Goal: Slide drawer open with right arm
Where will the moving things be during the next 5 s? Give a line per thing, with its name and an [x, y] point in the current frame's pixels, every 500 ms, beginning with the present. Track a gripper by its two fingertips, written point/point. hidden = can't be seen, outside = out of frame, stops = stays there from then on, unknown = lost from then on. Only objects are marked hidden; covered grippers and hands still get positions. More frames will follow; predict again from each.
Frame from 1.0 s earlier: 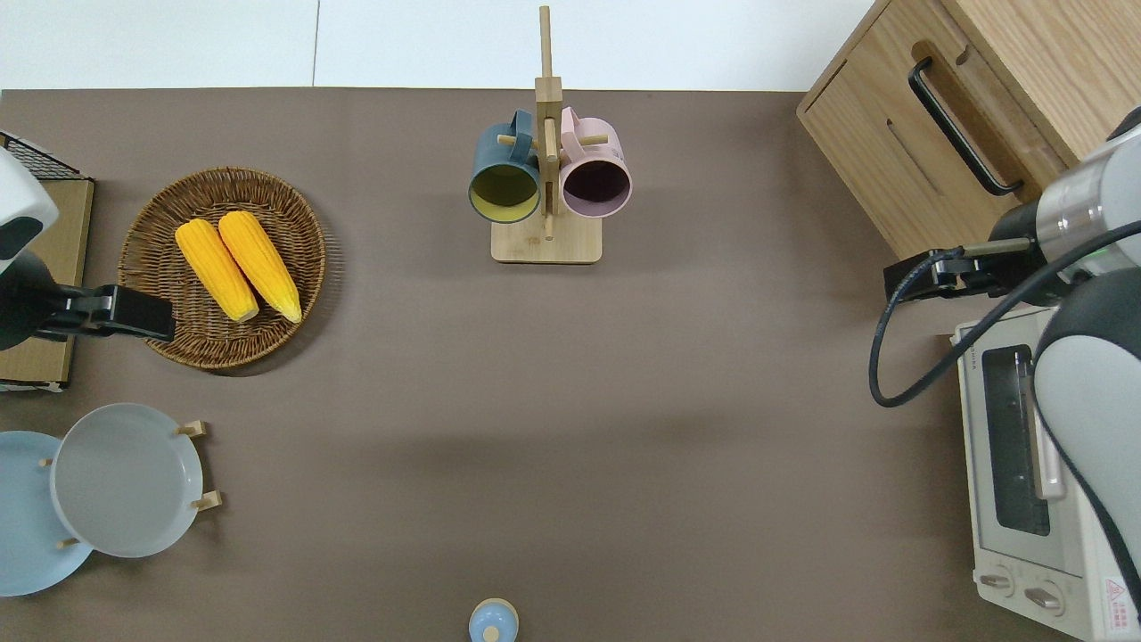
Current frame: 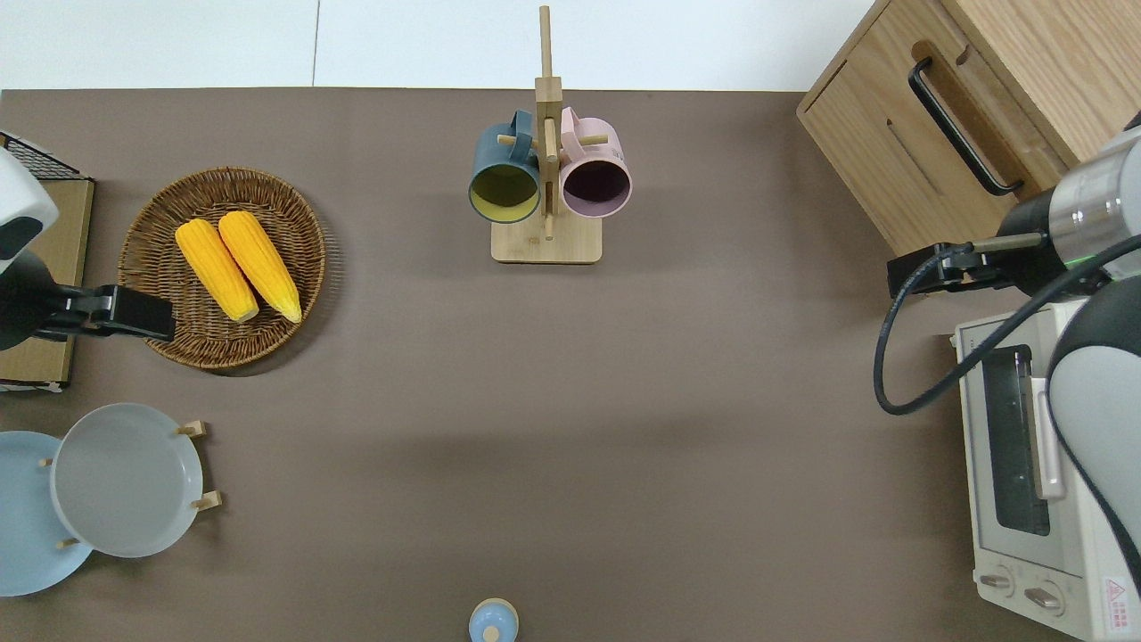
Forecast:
wooden drawer with black handle: [1063, 78] [1063, 78] [1063, 78] [1063, 78] [1063, 78] [1063, 78] [1063, 78] [1063, 78] [1060, 80] [1054, 83] [991, 118]
robot's right gripper: [997, 278]/[901, 286] [1003, 266]/[897, 288] [979, 170]/[874, 216] [964, 114]/[883, 169] [963, 115]/[904, 170] [984, 126]/[931, 172] [991, 114]/[941, 159] [999, 111]/[954, 152] [989, 121]/[977, 132] [984, 123]/[973, 132] [907, 167]/[899, 175]

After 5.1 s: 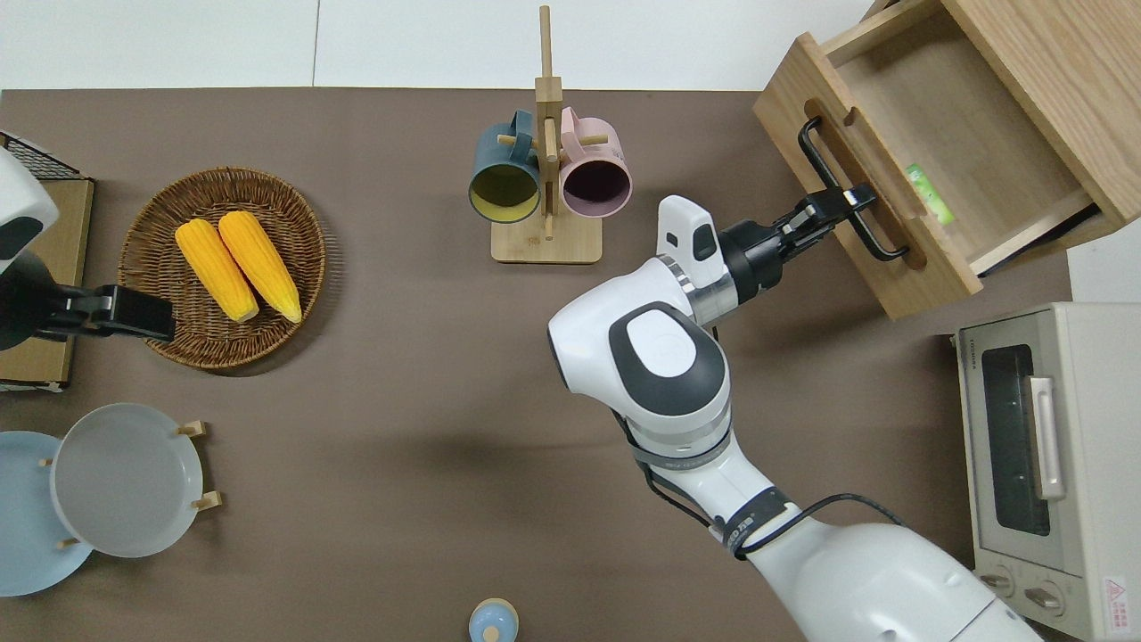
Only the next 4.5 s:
wooden drawer with black handle: [966, 132] [909, 167] [891, 178] stops
robot's right gripper: [873, 187]/[865, 195] [803, 230]/[797, 237] [790, 237]/[785, 244] [795, 231]/[775, 253] [785, 246]/[752, 264] [750, 275]/[710, 291] [735, 296]/[671, 311] [796, 312]/[699, 321] [911, 295]/[795, 298] [989, 276]/[881, 275]

